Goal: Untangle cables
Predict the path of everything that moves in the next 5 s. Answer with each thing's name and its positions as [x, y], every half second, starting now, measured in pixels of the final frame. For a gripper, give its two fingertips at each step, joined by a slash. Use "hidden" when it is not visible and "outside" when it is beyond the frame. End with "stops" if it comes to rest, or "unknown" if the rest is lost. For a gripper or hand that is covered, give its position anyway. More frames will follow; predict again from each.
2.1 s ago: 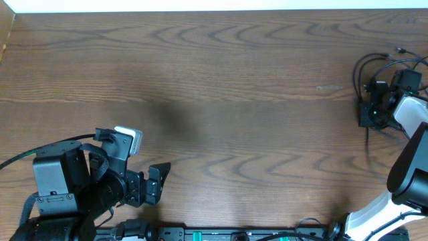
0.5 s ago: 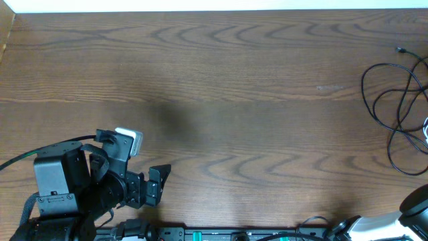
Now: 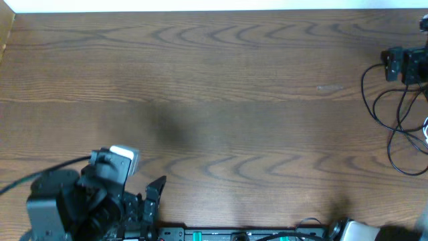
robot's left gripper: [124, 164]/[165, 178] [116, 178]/[159, 193] [117, 182]/[160, 200] stops
robot's right gripper: [384, 53]/[427, 47] [364, 114]/[421, 95] [321, 240]/[383, 213] outside [354, 208]/[425, 200] [336, 151]/[397, 136] [323, 132]/[366, 123] [324, 135]/[361, 133] [324, 135]/[362, 133] [306, 140]/[342, 131] [300, 142]/[334, 132]

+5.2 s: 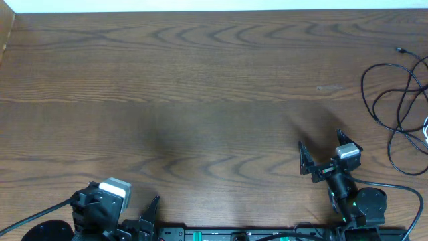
robot's left gripper: [114, 182]/[158, 199] [114, 182]/[158, 199] [113, 182]/[157, 199] [85, 230]/[135, 240] [93, 217]/[138, 223] [130, 143]/[169, 154] [129, 129]/[167, 136] [120, 132]/[156, 133] stops
robot's right gripper: [300, 142]/[334, 132] [311, 137]/[348, 132] [323, 133]/[361, 134] stops

